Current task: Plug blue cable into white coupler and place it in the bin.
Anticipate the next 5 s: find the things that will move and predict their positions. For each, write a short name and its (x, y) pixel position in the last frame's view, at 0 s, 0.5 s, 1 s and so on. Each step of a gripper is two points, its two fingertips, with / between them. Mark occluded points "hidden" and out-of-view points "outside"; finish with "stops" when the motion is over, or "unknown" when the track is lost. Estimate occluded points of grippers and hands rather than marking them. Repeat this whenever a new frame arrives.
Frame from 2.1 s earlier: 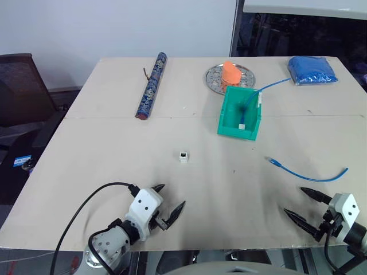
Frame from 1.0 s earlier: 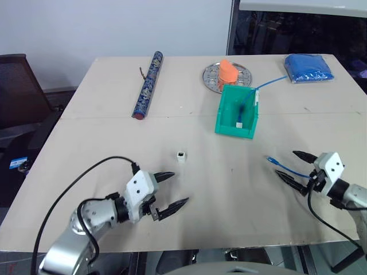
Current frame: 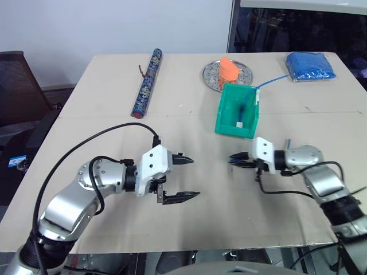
blue network cable: (266, 162) (258, 162) (258, 162) (256, 155) (262, 146) (268, 137) (278, 138) (290, 140) (297, 142) (294, 141) (292, 142)
white coupler: (183, 157) hidden hidden hidden hidden hidden hidden hidden (193, 147) (192, 147) (189, 148)
left gripper: (194, 162)/(200, 192) (202, 159)/(207, 182) (212, 158)/(215, 172) (222, 160)/(224, 163) (229, 156)/(231, 159) (236, 153)/(237, 155) (215, 156)/(223, 160) (190, 160)/(207, 166) (174, 161)/(195, 170) (177, 146)/(191, 164) (176, 131)/(184, 148)
right gripper: (229, 156)/(228, 162) (239, 160)/(235, 171) (261, 160)/(251, 179) (278, 160)/(264, 186) (260, 151)/(251, 168) (243, 142)/(239, 150) (250, 144)/(248, 148) (260, 145)/(257, 148) (265, 147)/(263, 149) (262, 146)/(259, 148) (259, 143)/(256, 146)

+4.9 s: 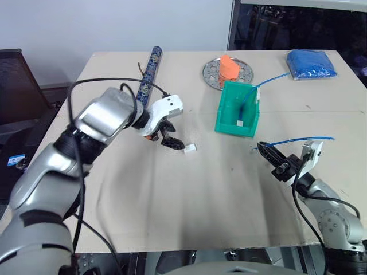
blue network cable: (292, 140) (291, 149) (294, 148) (295, 143) (283, 131) (271, 119) (266, 117) (264, 118) (265, 123) (256, 126) (254, 127)
white coupler: (189, 148) (189, 148) (189, 148) (192, 148) (204, 149) (217, 150) (218, 153) (217, 154) (218, 159) (217, 166) (217, 168)
left gripper: (175, 131)/(185, 147) (180, 133)/(183, 150) (184, 141)/(187, 159) (187, 145)/(190, 154) (202, 147)/(205, 156) (218, 148)/(220, 158) (219, 151)/(221, 161) (219, 153)/(220, 162) (219, 157)/(220, 166) (219, 163)/(220, 172) (221, 158)/(222, 170)
right gripper: (259, 142)/(257, 145) (257, 147)/(255, 150) (259, 147)/(256, 149) (260, 142)/(257, 144) (245, 138)/(243, 142) (231, 135)/(229, 140) (224, 138)/(222, 144) (220, 141)/(219, 148) (221, 147)/(220, 154) (219, 155)/(218, 162) (219, 155)/(218, 162)

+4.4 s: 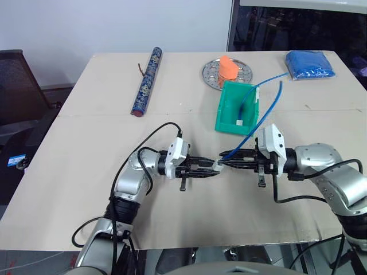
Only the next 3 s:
blue network cable: (257, 126) (255, 127) (252, 127) (248, 129) (242, 116) (235, 104) (229, 93)
white coupler: (217, 166) (217, 167) (217, 169) (217, 171) (219, 152) (222, 133) (223, 117)
left gripper: (219, 164)/(220, 172) (221, 159)/(222, 170) (223, 155)/(224, 168) (222, 143)/(224, 165) (207, 128)/(215, 148) (191, 113)/(205, 132) (173, 104)/(193, 120)
right gripper: (219, 155)/(218, 162) (219, 155)/(218, 162) (219, 156)/(218, 162) (217, 156)/(217, 162) (226, 127)/(225, 132) (235, 98)/(233, 101) (251, 74)/(248, 76)

